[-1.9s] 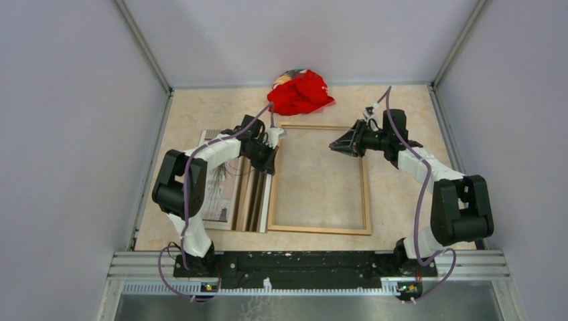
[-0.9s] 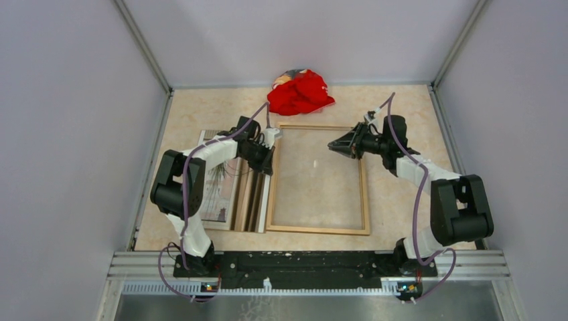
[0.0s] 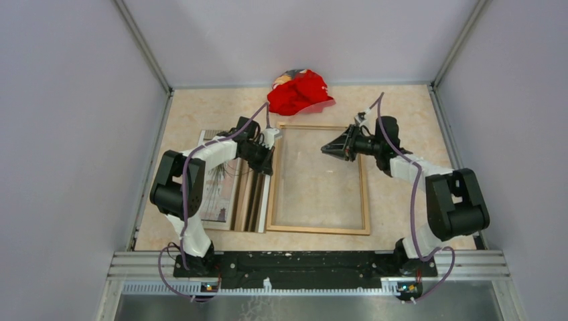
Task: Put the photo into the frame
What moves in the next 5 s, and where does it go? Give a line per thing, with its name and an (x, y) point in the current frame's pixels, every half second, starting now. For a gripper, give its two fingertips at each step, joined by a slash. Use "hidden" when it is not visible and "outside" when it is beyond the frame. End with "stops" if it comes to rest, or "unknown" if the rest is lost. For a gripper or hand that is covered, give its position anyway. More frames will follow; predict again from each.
robot's right gripper: (321, 148)/(322, 150) (320, 152)/(321, 154) (323, 147)/(325, 149) (322, 148)/(324, 151) (322, 153)/(328, 158) (330, 160)/(343, 167) (328, 164)/(347, 170) (336, 166)/(359, 170) (340, 167)/(364, 170) (341, 167)/(364, 170) (350, 162)/(372, 170)

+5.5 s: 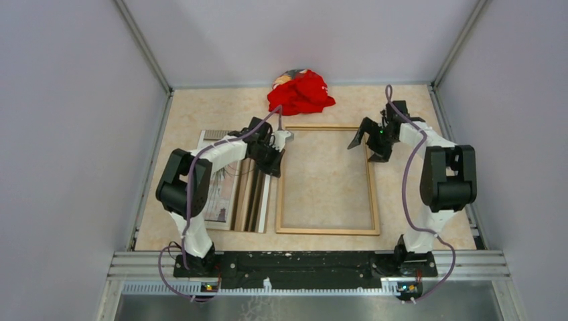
robot's left gripper: (280, 176)/(280, 176) (277, 166)/(280, 169) (203, 141)/(217, 144) (187, 162)/(201, 164) (181, 151)/(195, 154) (182, 158)/(193, 161) (190, 163)/(200, 166) (205, 164)/(210, 166) (184, 141)/(194, 144) (184, 161)/(192, 163) (185, 161)/(193, 163)
robot's right gripper: (349, 149)/(368, 161) (353, 139)/(375, 149) (272, 152)/(296, 149) (253, 180)/(276, 178) (260, 171)/(281, 173) (258, 169)/(279, 172) (255, 165)/(275, 171) stops

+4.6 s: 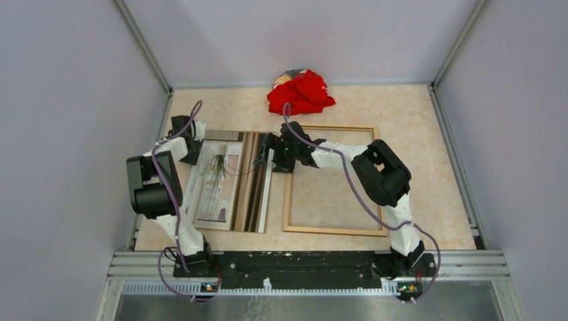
plant photo print: (231, 180) (232, 180) (233, 181) (234, 181) (234, 181) (234, 181) (233, 182) (234, 183) (237, 185) (242, 188) (242, 189)
robot's left gripper: (184, 161)/(192, 163) (185, 161)/(193, 163) (188, 161)/(195, 163) (190, 161)/(197, 163) (191, 161)/(198, 163) (192, 161)/(199, 163) (192, 161)/(199, 163) (193, 161)/(200, 163) (196, 162)/(203, 164) stops
robot's right gripper: (255, 164)/(273, 171) (255, 163)/(273, 171) (255, 165)/(274, 171) (254, 172)/(276, 172) (255, 176)/(277, 172) (255, 179)/(277, 173) (251, 181)/(273, 174) (251, 168)/(270, 174) (244, 186)/(264, 181) (259, 198)/(281, 193) (268, 198)/(290, 196)

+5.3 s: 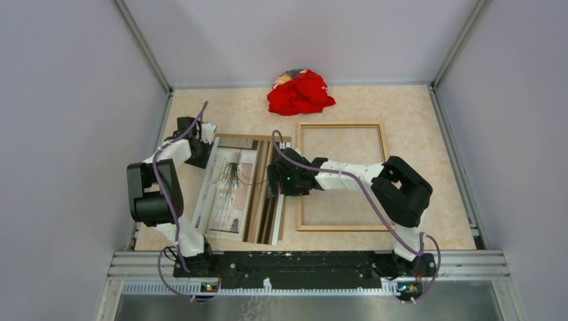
robot's right gripper: (270, 194)/(292, 193) (275, 160)/(296, 164) (269, 153)/(289, 157) (269, 154)/(288, 158) (265, 159)/(285, 159) (269, 158)/(289, 158) (274, 152)/(294, 153) (274, 152)/(289, 153) (276, 152)/(288, 153) (276, 152)/(287, 154) (271, 147)/(283, 148)

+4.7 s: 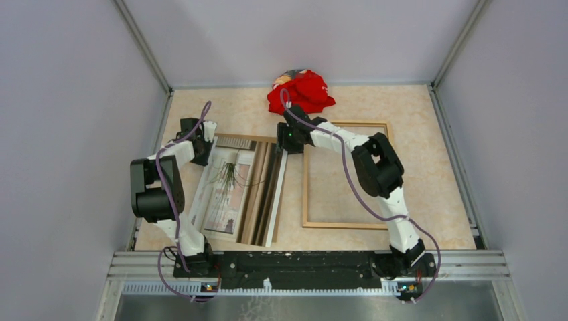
plant photo print: (240, 190) (240, 188) (240, 189) (240, 189) (246, 186) (297, 159) (391, 132) (382, 172) (366, 179) (359, 176) (350, 173)
robot's right gripper: (276, 152)/(287, 153) (268, 147)/(281, 147) (273, 151)/(285, 152) (272, 149)/(282, 151) (276, 154)/(276, 154) (329, 109)/(329, 109) (414, 88)/(414, 88) (350, 133)/(350, 133) (333, 134)/(333, 134) (336, 125)/(336, 125) (338, 122)/(338, 122)

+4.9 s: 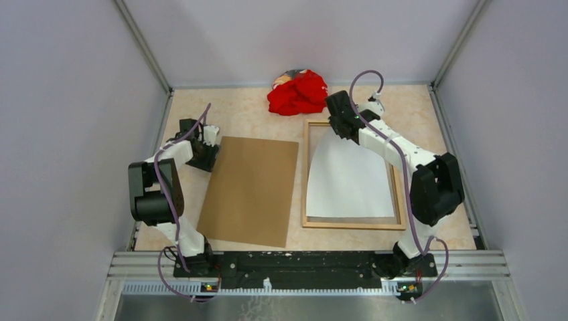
robot's left gripper: (198, 165)/(212, 170) (198, 165)/(212, 170) (198, 165)/(212, 170) (198, 165)/(212, 170) (199, 165)/(212, 170) (199, 165)/(212, 170) (199, 165)/(213, 170) (199, 165)/(213, 170) (199, 165)/(213, 170) (199, 166)/(213, 171) (230, 142)/(248, 154)
robot's right gripper: (337, 122)/(337, 122) (342, 125)/(342, 125) (339, 120)/(340, 120) (345, 126)/(345, 126) (358, 133)/(358, 133) (371, 134)/(371, 134) (376, 137)/(376, 137) (373, 120)/(373, 120) (378, 135)/(378, 135) (381, 138)/(381, 138) (367, 133)/(367, 133)

